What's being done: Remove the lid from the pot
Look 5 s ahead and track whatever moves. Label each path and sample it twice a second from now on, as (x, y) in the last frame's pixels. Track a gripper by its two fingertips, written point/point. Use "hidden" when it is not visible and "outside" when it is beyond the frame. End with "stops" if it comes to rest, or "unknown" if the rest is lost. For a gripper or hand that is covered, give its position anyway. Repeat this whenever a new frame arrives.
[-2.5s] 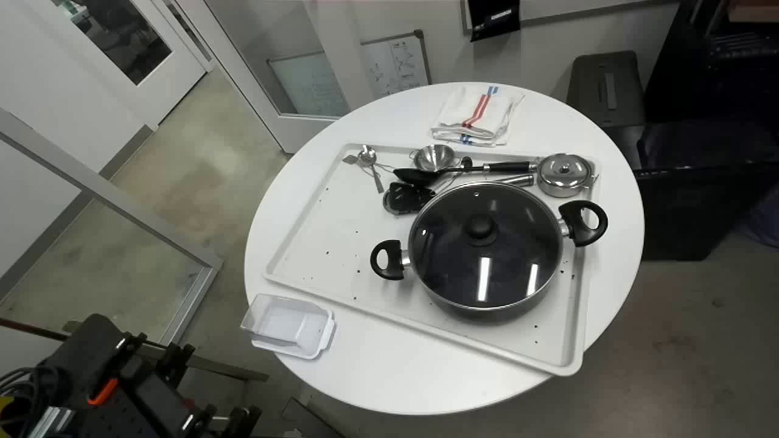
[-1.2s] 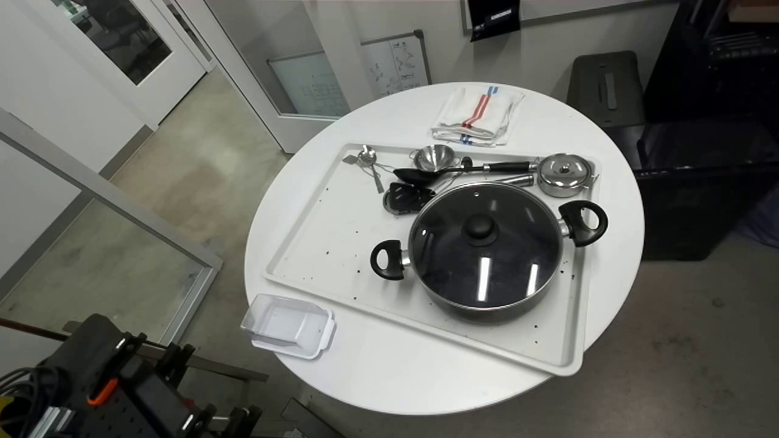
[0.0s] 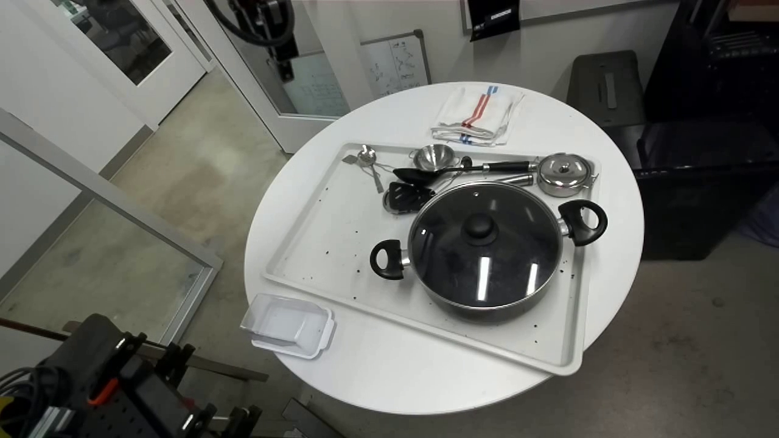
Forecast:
gripper: (286, 81)/(255, 44) (350, 123)/(333, 83) (398, 170)/(393, 127) (439, 214)/(444, 169) (467, 232)/(475, 189) (480, 246)/(488, 206) (488, 252)/(496, 212) (486, 246)/(493, 207) (480, 244)/(487, 205) (482, 240)/(487, 216) (484, 234)/(487, 213)

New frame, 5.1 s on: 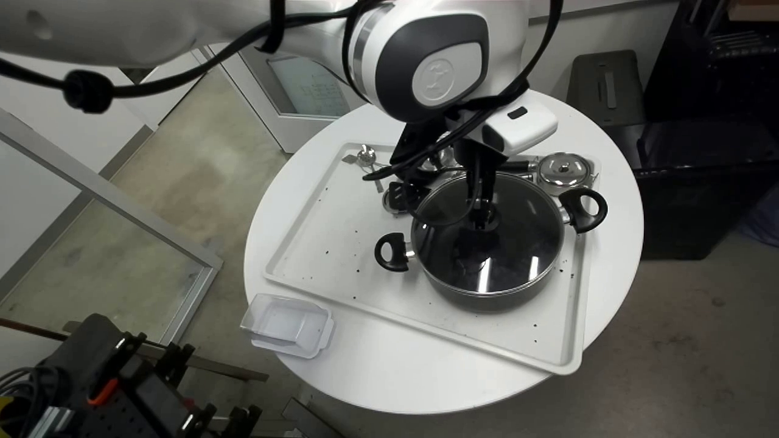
glass lid with black knob: (487, 231) (455, 211) (424, 191) (392, 173) (363, 178) (336, 184) (343, 201) stops
gripper: (483, 232)/(486, 212) (465, 214)/(466, 193) (434, 185)/(433, 165) (392, 169)/(388, 153) (358, 168)/(352, 156) (339, 176)/(330, 166) (346, 197)/(335, 189) (344, 199)/(332, 194) (346, 195)/(334, 191) stops

